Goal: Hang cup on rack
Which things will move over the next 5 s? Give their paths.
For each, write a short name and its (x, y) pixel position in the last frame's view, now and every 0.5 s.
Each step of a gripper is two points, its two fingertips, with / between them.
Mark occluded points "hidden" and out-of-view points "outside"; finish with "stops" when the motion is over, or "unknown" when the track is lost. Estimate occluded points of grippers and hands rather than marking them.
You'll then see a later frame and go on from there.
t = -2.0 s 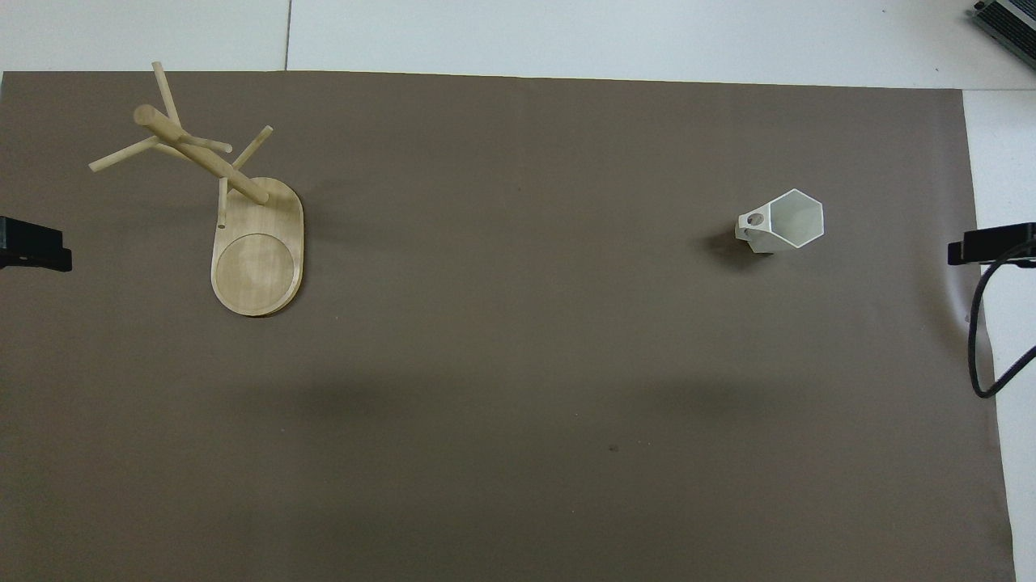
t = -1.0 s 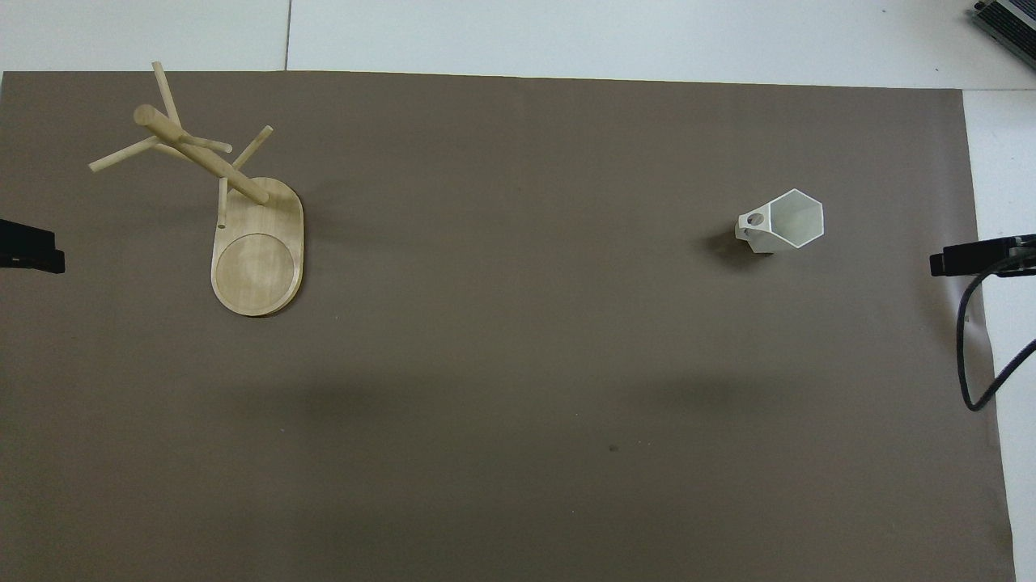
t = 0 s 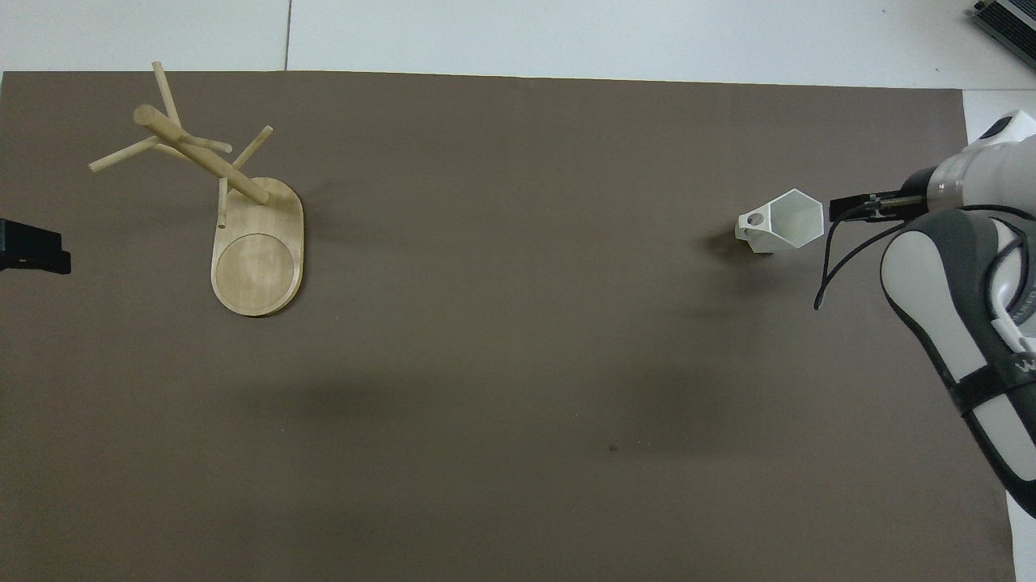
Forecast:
white hexagonal cup: (782, 222) (782, 222) (782, 222) (783, 222) (773, 224) (722, 223) (643, 222) (554, 234) (476, 264) (431, 260) (384, 251)
robot's left gripper: (64, 261)/outside (76, 257)/outside (74, 257)/outside (69, 258)/outside (72, 258)/outside (82, 259)/outside (89, 259)/outside (107, 255)/(21, 257) (138, 254)/(74, 224) (150, 253)/(106, 191) (274, 251)/(241, 169)
robot's right gripper: (897, 210)/(832, 213) (866, 217)/(807, 220) (849, 225)/(796, 224) (813, 224)/(803, 224) (803, 228)/(801, 228) (757, 226)/(755, 226) (664, 227)/(661, 227) (588, 237)/(586, 237) (508, 280)/(505, 279) (460, 255)/(458, 254) (425, 255)/(422, 254)

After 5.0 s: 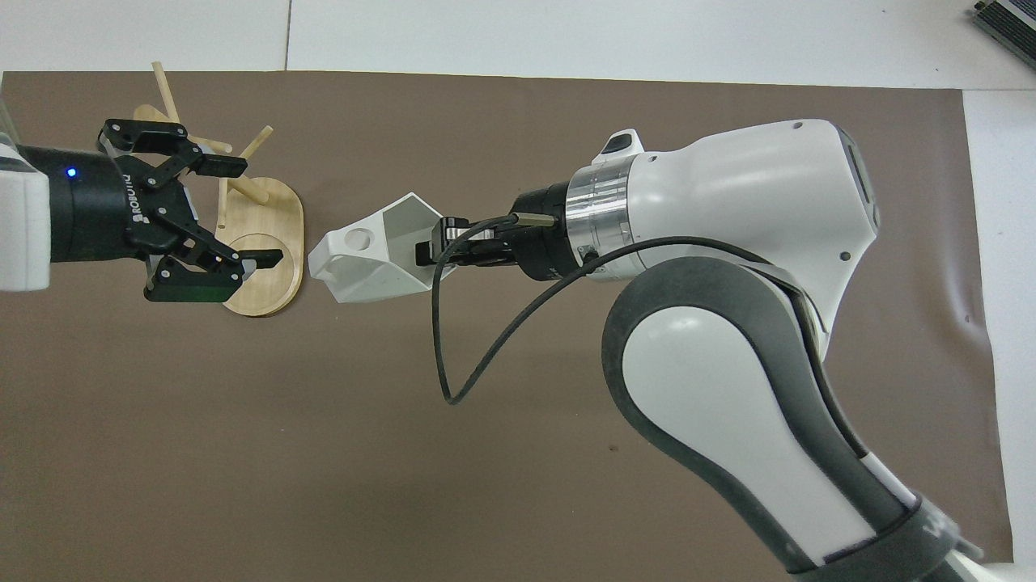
robot's left gripper: (276, 253)/(243, 170) (294, 287)/(270, 199) (321, 309)/(297, 223) (347, 301)/(318, 216) (369, 307)/(337, 223) (370, 310)/(337, 227) (370, 305)/(334, 224) (375, 297)/(335, 218) (377, 303)/(335, 227) stops

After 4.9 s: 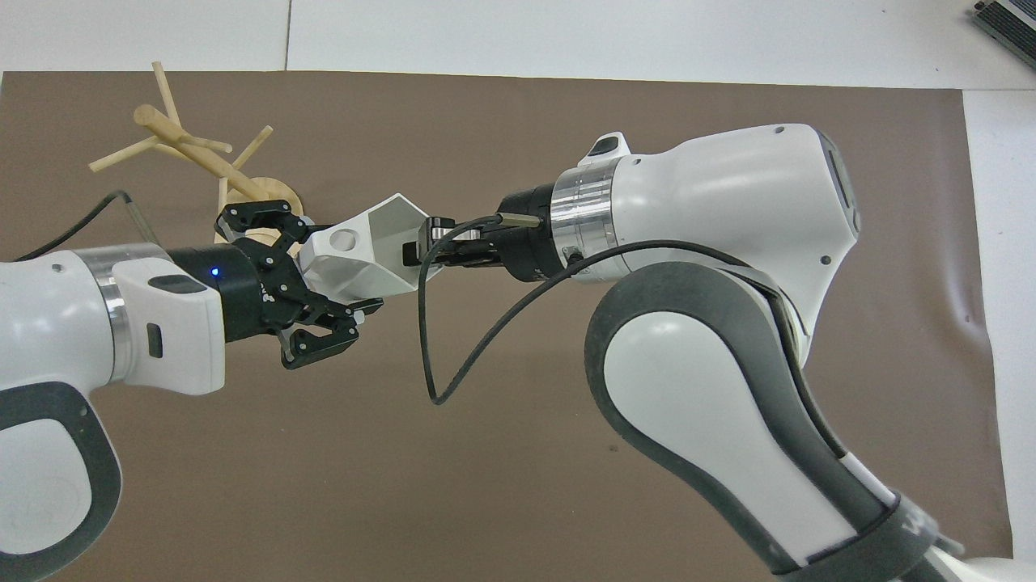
white hexagonal cup: (371, 251) (369, 246) (374, 247) (373, 242) (348, 221) (296, 194) (291, 174) (280, 160) (264, 150) (260, 147) (243, 139)
robot's left gripper: (375, 298)/(339, 233) (378, 299)/(345, 237) (382, 300)/(348, 239) (380, 295)/(345, 235) (359, 278)/(318, 223) (319, 246)/(267, 207) (315, 215)/(264, 187) (310, 201)/(260, 181) (294, 188)/(242, 170) (291, 184)/(240, 166) (274, 176)/(223, 160)
robot's right gripper: (411, 255)/(409, 255) (414, 253)/(404, 251) (438, 257)/(381, 246) (471, 244)/(405, 233) (595, 204)/(530, 198) (757, 231)/(684, 237) (851, 260)/(773, 265) (938, 274)/(852, 271) (1001, 281)/(910, 271) (1008, 294)/(918, 282) (1034, 290)/(946, 280)

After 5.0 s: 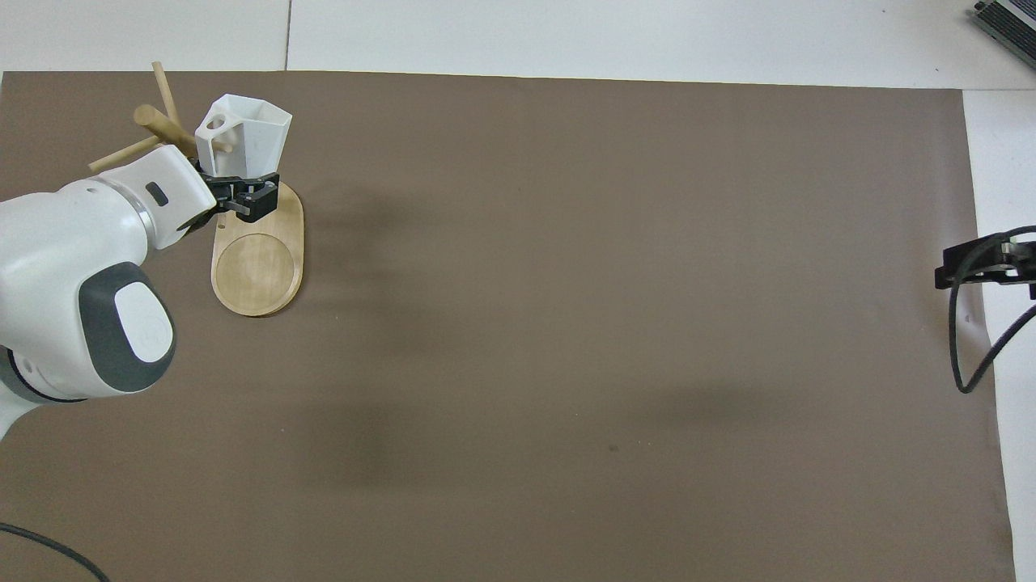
white hexagonal cup: (244, 139) (228, 137) (225, 141) (228, 151) (235, 160) stops
robot's left gripper: (275, 177)/(224, 160) (263, 172)/(212, 161) (263, 172)/(213, 165) (268, 175)/(219, 175) (270, 169)/(209, 169) (232, 194)/(163, 191) (168, 253)/(84, 246) (133, 269)/(41, 261) (143, 280)/(52, 271) stops

